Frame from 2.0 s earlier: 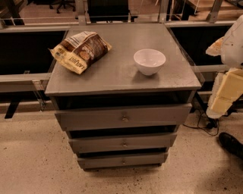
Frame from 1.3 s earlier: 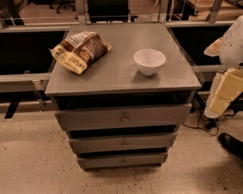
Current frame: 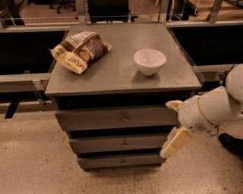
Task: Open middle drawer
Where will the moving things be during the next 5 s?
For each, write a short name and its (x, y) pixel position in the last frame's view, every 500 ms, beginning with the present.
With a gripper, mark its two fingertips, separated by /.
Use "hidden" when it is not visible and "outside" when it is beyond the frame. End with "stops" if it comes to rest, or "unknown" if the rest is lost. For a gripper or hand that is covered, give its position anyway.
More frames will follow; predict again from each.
robot gripper: (166, 104)/(162, 155) (158, 108)/(157, 159) (158, 110)/(155, 161) (162, 110)/(158, 161) (161, 116)/(163, 165) (160, 122)/(168, 169) (160, 122)/(170, 169) (155, 131)/(168, 176) (153, 133)/(166, 175) (151, 135)/(163, 175) (151, 133)/(161, 170)

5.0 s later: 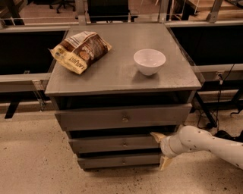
gray wooden drawer: (123, 139) (123, 139) (123, 139) (123, 139) (123, 139) (123, 144) (124, 149) (124, 149) (124, 149) (124, 149) (124, 152)
robot gripper: (151, 133)/(161, 170) (150, 130)/(158, 164) (151, 128)/(158, 160) (151, 130)/(157, 157) (151, 132)/(156, 153) (151, 137)/(159, 157) (153, 142)/(165, 164) (151, 132)/(167, 165) (152, 137)/(163, 165) (152, 144)/(160, 167) (151, 142)/(163, 171)

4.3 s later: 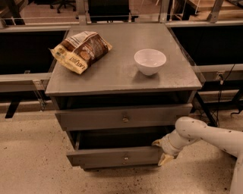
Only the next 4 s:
gray wooden drawer: (124, 149) (124, 151) (124, 154) (125, 156) (125, 157) (125, 158) (125, 161) (126, 163) (126, 163)
robot gripper: (152, 144)/(159, 165) (151, 143)/(162, 170) (150, 141)/(165, 175) (150, 143)/(167, 179) (153, 150)/(167, 181) (156, 158)/(167, 184) (157, 164)/(167, 186) (159, 167)/(168, 187) (159, 167)/(172, 192)

